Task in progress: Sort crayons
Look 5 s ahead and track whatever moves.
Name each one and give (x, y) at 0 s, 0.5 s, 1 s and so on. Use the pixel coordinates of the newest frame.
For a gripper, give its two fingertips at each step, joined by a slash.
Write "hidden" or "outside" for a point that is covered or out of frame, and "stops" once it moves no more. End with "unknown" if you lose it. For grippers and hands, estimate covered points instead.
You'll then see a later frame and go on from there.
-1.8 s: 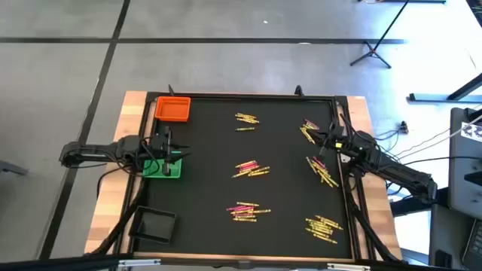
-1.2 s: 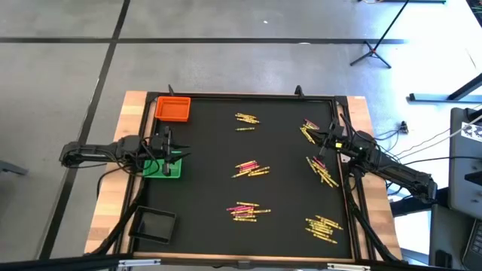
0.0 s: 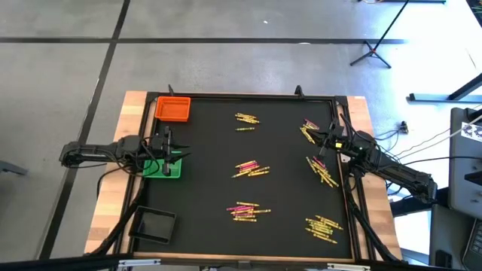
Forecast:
left gripper: (190, 147)/(191, 154) (190, 147)/(191, 154) (190, 147)/(191, 154) (192, 144)/(193, 151) (194, 142)/(196, 149) (203, 138)/(205, 145) (222, 130)/(224, 136) (237, 126)/(239, 133) stops
right gripper: (309, 130)/(307, 133) (309, 130)/(307, 133) (309, 130)/(307, 133) (310, 128)/(308, 131) (311, 125)/(309, 128) (309, 121)/(307, 124) (301, 117)/(300, 119) (300, 113)/(298, 115) (297, 112)/(295, 114) stops

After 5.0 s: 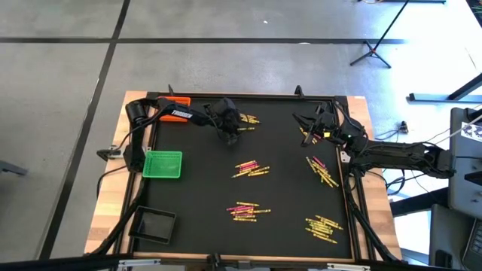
yellow crayon: (245, 129) (244, 130) (237, 128) hidden hidden (182, 108) hidden hidden (178, 111) stops
left gripper: (240, 127)/(240, 133) (239, 130)/(240, 133) (233, 128)/(233, 130) (206, 115)/(208, 117) (190, 110)/(192, 113) (181, 109)/(185, 112) (191, 109)/(195, 114) (211, 110)/(213, 115) (230, 111)/(231, 117) (236, 112)/(236, 118) (239, 112)/(237, 118)

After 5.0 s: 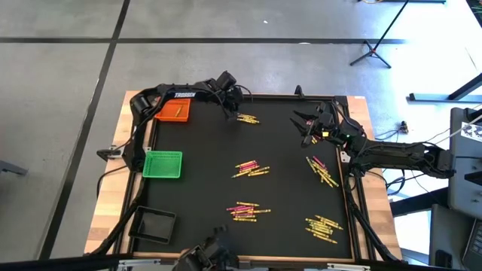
yellow crayon: (246, 120) (246, 120) (246, 124) (244, 129) (243, 133) (243, 135) (243, 136) (243, 137) (243, 139) (233, 140) (207, 145)
yellow crayon: (251, 120) (251, 120) (250, 123) (249, 128) (249, 132) (248, 134) (248, 133) (248, 128) (248, 123) stops
yellow crayon: (247, 115) (247, 115) (247, 115) (247, 115) (246, 105) (246, 101) stops
left gripper: (239, 112)/(237, 118) (240, 113)/(238, 119) (239, 113)/(238, 118) (239, 113)/(238, 118) (240, 112)/(238, 118) (242, 121)/(241, 128) (244, 130)/(242, 136) (243, 133)/(242, 138) (242, 136)/(242, 140) (231, 139)/(231, 142) (205, 143)/(206, 146)

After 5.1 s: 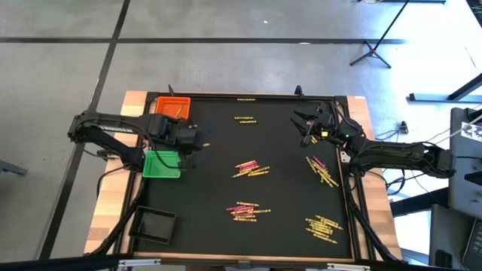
yellow crayon: (201, 146) (176, 156) (173, 165) (171, 170) stops
left gripper: (200, 145)/(200, 148) (174, 155)/(175, 158) (171, 164)/(173, 167) (170, 165)/(173, 170) (173, 161)/(175, 167) (184, 151)/(185, 157) (205, 133)/(206, 140) (225, 118)/(226, 124) (235, 115)/(235, 122) (246, 112)/(244, 119) (247, 112)/(246, 119)

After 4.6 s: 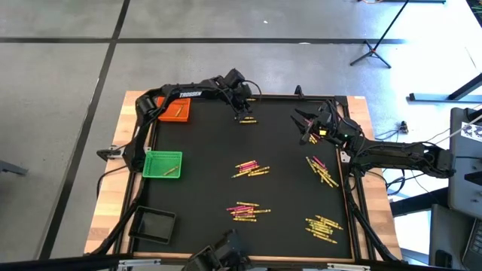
yellow crayon: (243, 117) (243, 117) (243, 117) (243, 117) (244, 117) (244, 116) (244, 116) (243, 111) (238, 107) (218, 124) (191, 143)
left gripper: (248, 111)/(246, 118) (247, 112)/(246, 119) (247, 113)/(245, 120) (246, 114)/(244, 120) (243, 113)/(242, 120) (241, 113)/(239, 119) (239, 114)/(238, 118) (237, 110)/(236, 113) (231, 107)/(231, 110) (211, 123)/(211, 126) (183, 145)/(184, 148)

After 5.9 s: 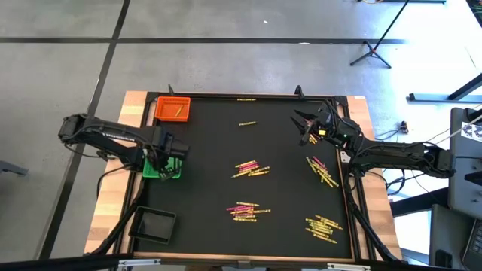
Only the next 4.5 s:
yellow crayon: (247, 123) (247, 123) (247, 123) (247, 123) (247, 123) (246, 122) (246, 121) (246, 121) (241, 123) (229, 132)
left gripper: (166, 158)/(168, 162) (183, 148)/(184, 153) (207, 134)/(208, 141) (230, 118)/(231, 125) (237, 118)/(237, 125) (241, 119)/(241, 125) (241, 119)/(242, 124) (241, 120)/(242, 123) (237, 122)/(237, 125) (225, 131)/(225, 134)

